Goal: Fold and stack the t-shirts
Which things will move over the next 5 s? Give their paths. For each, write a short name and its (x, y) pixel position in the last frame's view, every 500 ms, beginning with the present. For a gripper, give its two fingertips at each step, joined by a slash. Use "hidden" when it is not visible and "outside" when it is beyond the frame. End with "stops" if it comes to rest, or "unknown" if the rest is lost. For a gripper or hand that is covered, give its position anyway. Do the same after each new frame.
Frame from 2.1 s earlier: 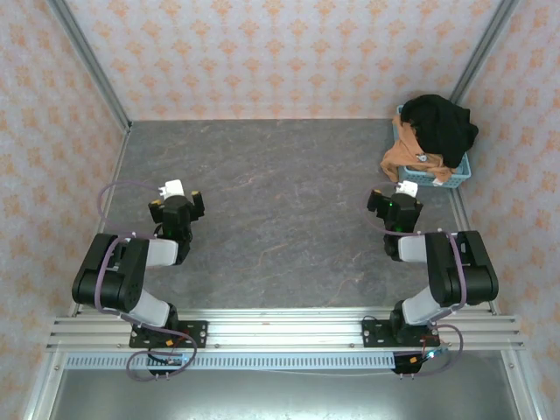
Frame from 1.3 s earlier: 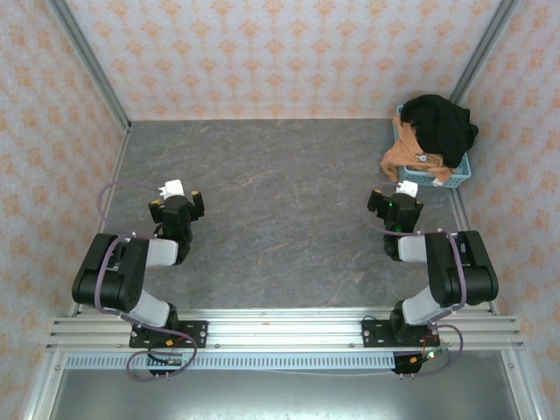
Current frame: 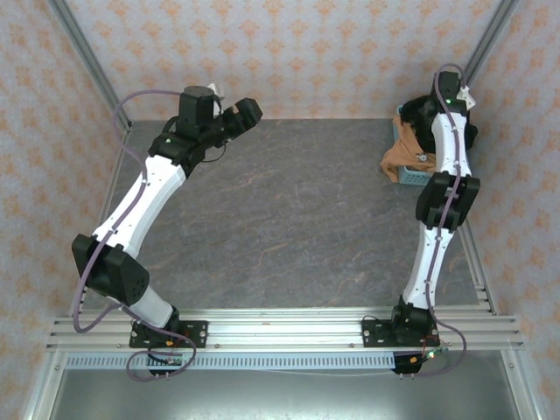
black floral t-shirt: (441, 127) (439, 124) (384, 146) (324, 170) (272, 190) (271, 190) (274, 192) (296, 177) (305, 147) (285, 144) (258, 164)
robot's left gripper: (236, 124)/(257, 109) (234, 127)/(253, 114) (224, 130)/(243, 117) (185, 158)/(208, 140) (235, 198)/(259, 185) (254, 196)/(275, 186) (254, 191)/(272, 184) (272, 161)/(272, 161) (277, 68)/(277, 68) (179, 110)/(194, 93) (183, 214)/(199, 202)
robot's right gripper: (433, 113)/(446, 129) (434, 106)/(434, 106) (379, 46)/(379, 46) (263, 159)/(285, 159) (305, 184)/(319, 193) (299, 200)/(305, 205) (308, 200)/(308, 200) (344, 169)/(344, 169) (386, 95)/(386, 95) (226, 175)/(237, 179) (296, 157)/(306, 164)

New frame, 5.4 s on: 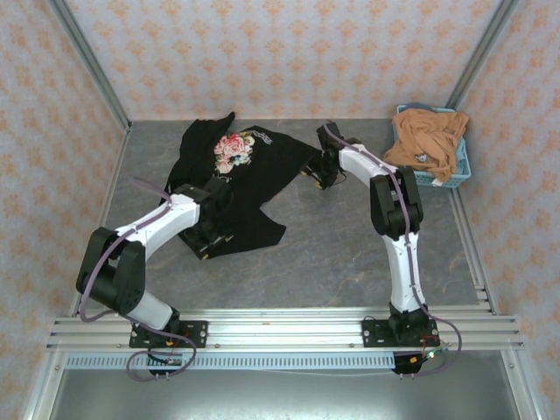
black floral t-shirt: (235, 182) (233, 179) (238, 172) (251, 160) (264, 147) (269, 146) (284, 190) (288, 198) (287, 198) (283, 198) (275, 197)
robot's left gripper: (206, 253)/(224, 241) (218, 252)/(230, 242) (195, 186)/(195, 186) (138, 104)/(138, 104) (92, 66)/(92, 66) (157, 5)/(157, 5) (198, 135)/(212, 123) (235, 200)/(250, 190) (233, 208)/(243, 202) (230, 208)/(240, 202) (226, 206)/(235, 202)
robot's right gripper: (305, 174)/(315, 183) (297, 157)/(306, 167) (306, 147)/(306, 147) (333, 66)/(333, 66) (408, 72)/(408, 72) (370, 36)/(370, 36) (355, 117)/(366, 127) (352, 182)/(369, 189) (348, 217)/(366, 218) (351, 222)/(364, 223) (362, 216)/(362, 216)

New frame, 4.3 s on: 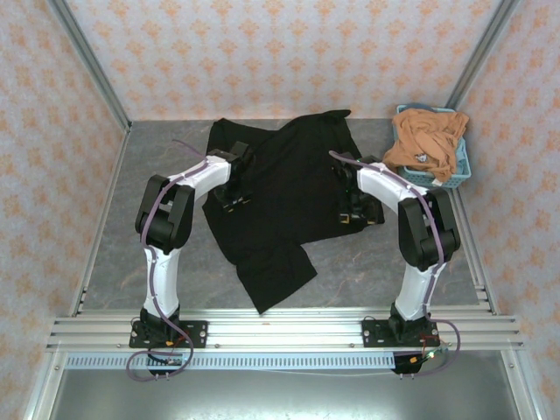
black floral t-shirt: (286, 198) (278, 197) (269, 196) (258, 192) (258, 192) (258, 192) (258, 190) (257, 166) (249, 142) (244, 162) (250, 114)
robot's left gripper: (231, 208)/(241, 202) (229, 207)/(239, 202) (201, 202)/(208, 198) (186, 195)/(202, 188) (183, 250)/(204, 239) (195, 263)/(213, 247) (215, 279)/(225, 269) (196, 183)/(196, 183) (112, 108)/(112, 108) (56, 7)/(56, 7) (119, 23)/(119, 23)
robot's right gripper: (350, 221)/(368, 221) (355, 220)/(359, 220) (389, 199)/(389, 199) (390, 229)/(390, 229) (388, 226)/(388, 226) (387, 222)/(387, 222) (385, 223)/(385, 223) (378, 168)/(378, 168) (411, 95)/(411, 95) (412, 40)/(412, 40) (376, 24)/(376, 24)

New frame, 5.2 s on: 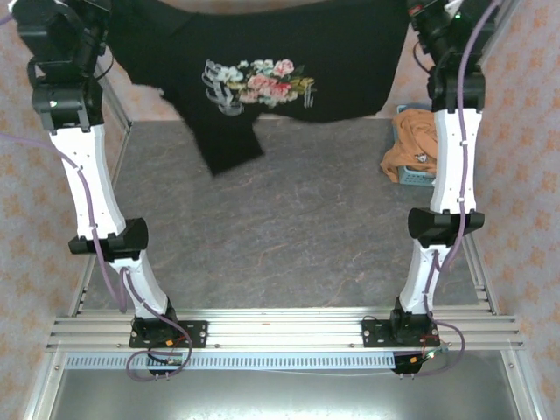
black floral t-shirt: (254, 70) (245, 110) (260, 181) (265, 196) (268, 203) (271, 206) (274, 202) (276, 193) (276, 188) stops
robot's left gripper: outside (176, 147)/(176, 147) (207, 250)/(207, 250) (192, 268)/(192, 268) (184, 289)/(184, 289) (171, 281)/(171, 281) (180, 250)/(180, 250) (192, 195)/(192, 195) (187, 188)/(187, 188) (186, 185)/(186, 185) (178, 178)/(196, 167)
robot's right gripper: outside (365, 105)/(365, 105) (364, 216)/(364, 216) (380, 259)/(380, 259) (387, 268)/(387, 268) (393, 261)/(393, 261) (391, 263)/(391, 263) (389, 237)/(389, 237) (387, 223)/(387, 223) (385, 217)/(385, 217) (380, 205)/(392, 217)

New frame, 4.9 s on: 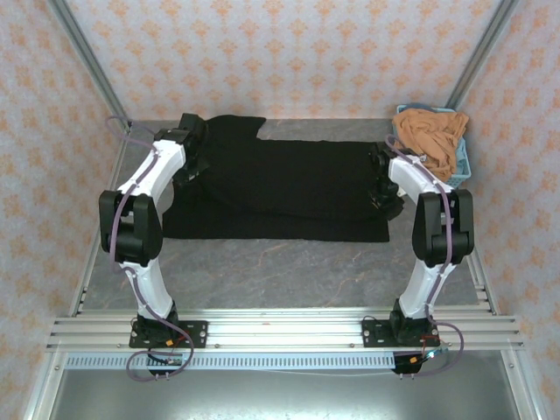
black floral t-shirt: (276, 186) (276, 186) (276, 186) (273, 193) (270, 201) stops
robot's left gripper: (184, 180)/(194, 174) (167, 215)/(176, 206) (182, 229)/(185, 225) (168, 248)/(176, 239) (194, 250)/(206, 235) (203, 244)/(207, 238) (207, 225)/(207, 225) (220, 194)/(220, 194) (222, 187)/(222, 187) (219, 192)/(232, 185) (243, 212)/(257, 204)
robot's right gripper: (381, 207)/(389, 216) (384, 224)/(392, 233) (374, 236)/(376, 238) (372, 246)/(381, 255) (347, 218)/(361, 232) (344, 215)/(357, 229) (345, 218)/(357, 231) (345, 214)/(357, 228) (343, 216)/(355, 230) (343, 218)/(358, 239) (349, 215)/(362, 236)

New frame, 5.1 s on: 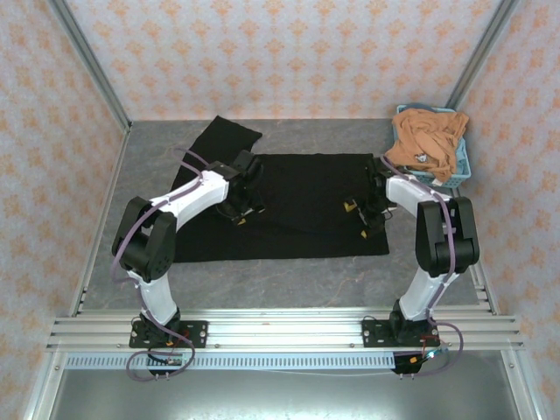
robot's left gripper: (244, 218)/(258, 210) (245, 217)/(258, 209) (235, 220)/(248, 212) (199, 235)/(209, 225) (190, 206)/(195, 200) (188, 186)/(194, 181) (221, 182)/(232, 178) (219, 194)/(229, 192) (219, 195)/(231, 192) (227, 194)/(227, 194) (234, 192)/(234, 192)
robot's right gripper: (350, 211)/(363, 232) (356, 207)/(367, 227) (356, 196)/(364, 214) (364, 188)/(375, 204) (352, 218)/(364, 233) (352, 219)/(364, 233) (327, 195)/(343, 209) (313, 178)/(326, 192) stops

